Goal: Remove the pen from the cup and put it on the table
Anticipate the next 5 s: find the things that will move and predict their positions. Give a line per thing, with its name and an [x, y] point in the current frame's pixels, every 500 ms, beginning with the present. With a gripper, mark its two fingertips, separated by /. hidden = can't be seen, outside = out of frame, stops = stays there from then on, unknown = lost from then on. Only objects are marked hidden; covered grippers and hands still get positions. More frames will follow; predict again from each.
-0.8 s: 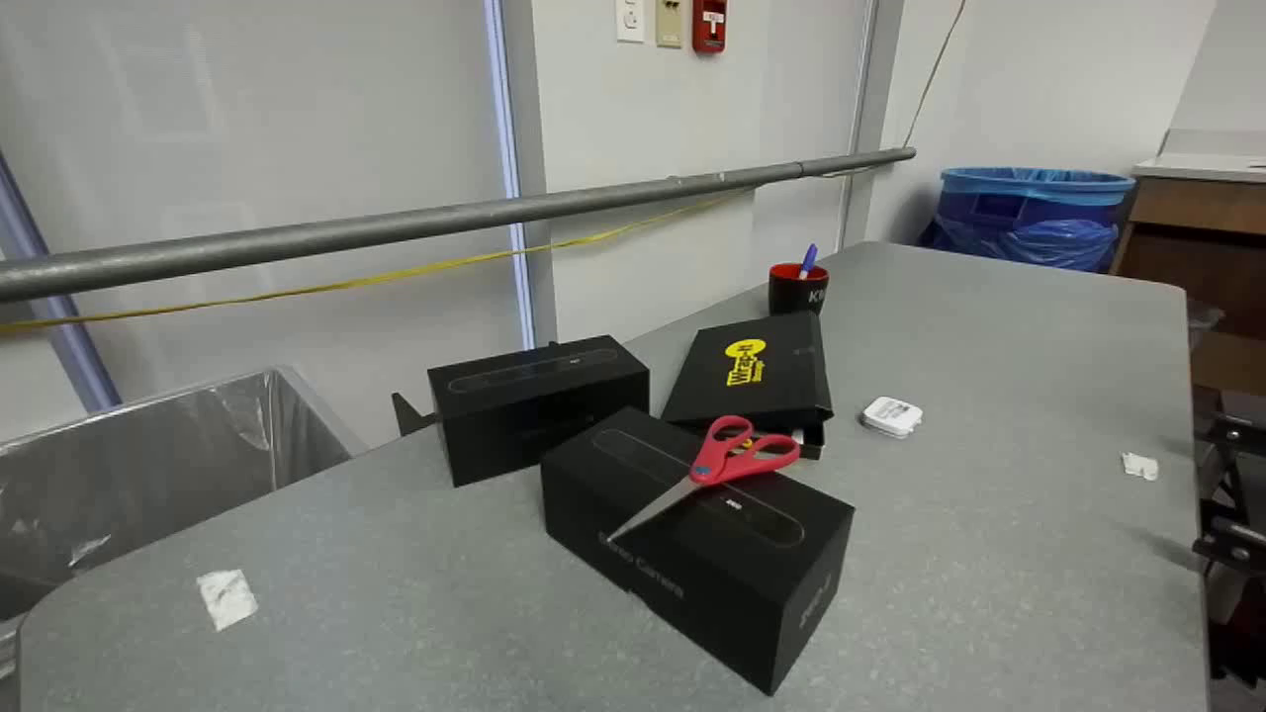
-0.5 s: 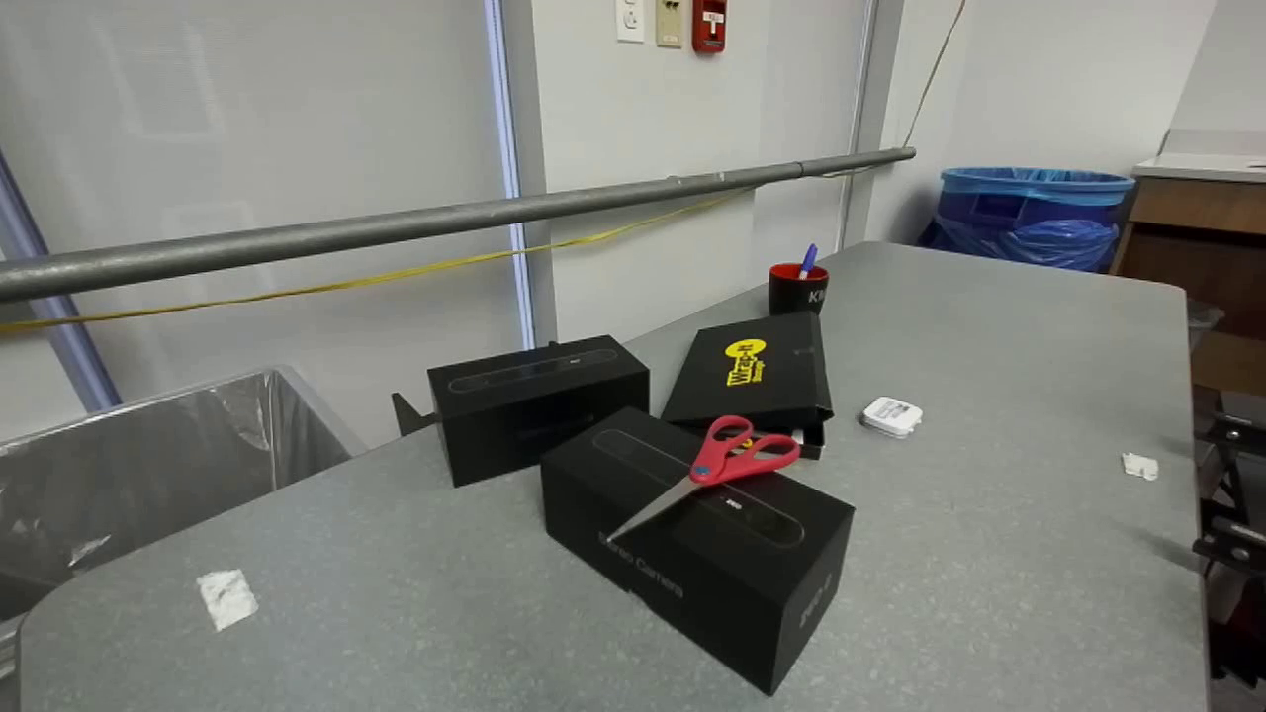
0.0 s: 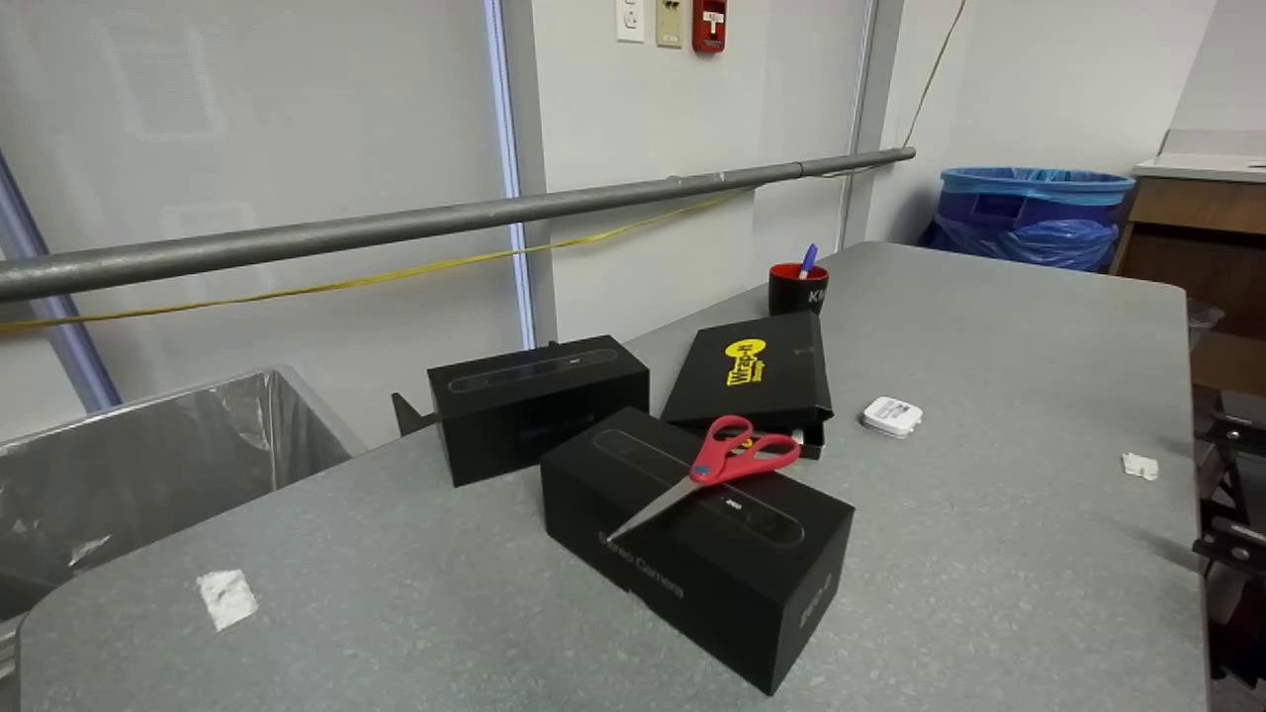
gripper: outside outside [1044, 21]/outside [1044, 17]/outside [916, 118]/[858, 108] [866, 194]/[806, 193] [866, 192]/[806, 191] [857, 234]/[797, 235] [854, 246]/[797, 245] [835, 260]/[799, 259] [814, 263]/[810, 263]

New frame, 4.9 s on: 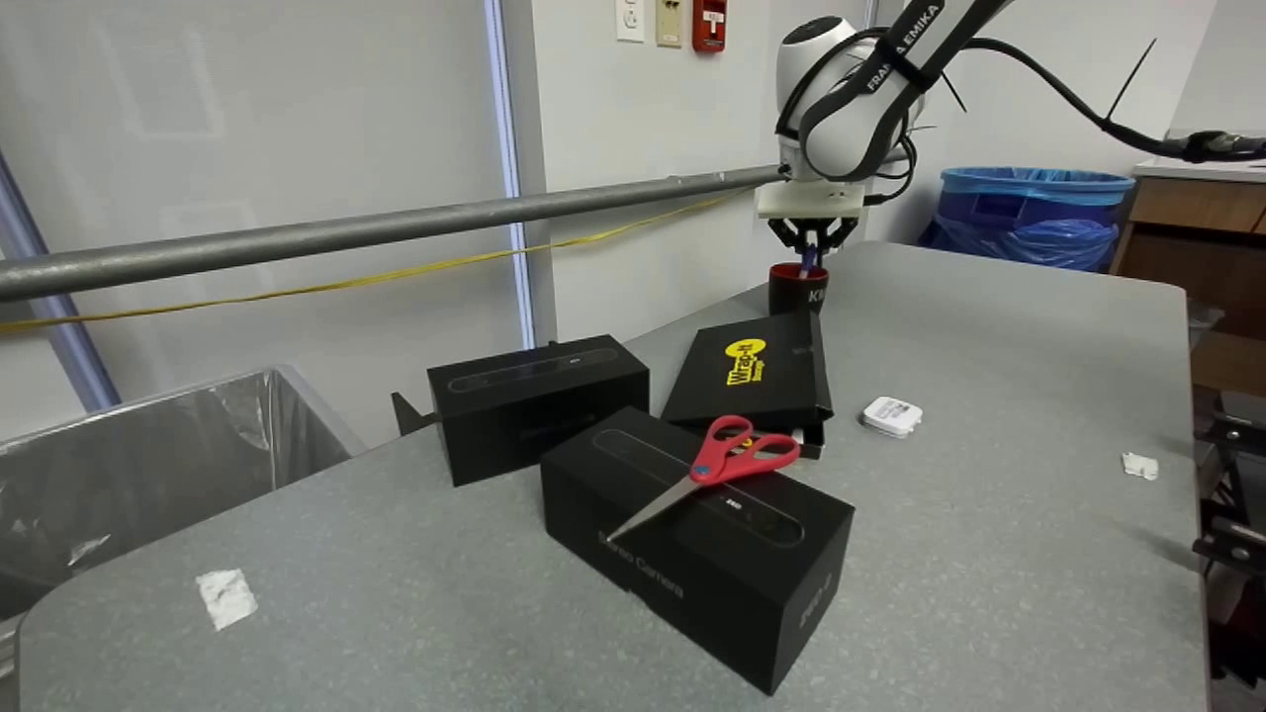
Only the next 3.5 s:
pen with blue cap: [803, 275] [800, 261] [800, 241] [837, 218] [918, 296] [976, 367] [984, 376] [992, 385]
gripper: [819, 264]/[807, 264] [812, 262]/[810, 262] [807, 224]/[804, 224] [836, 186]/[833, 186] [909, 284]/[905, 285] [942, 360]/[938, 361] [943, 342]/[909, 354] [939, 310]/[874, 331]

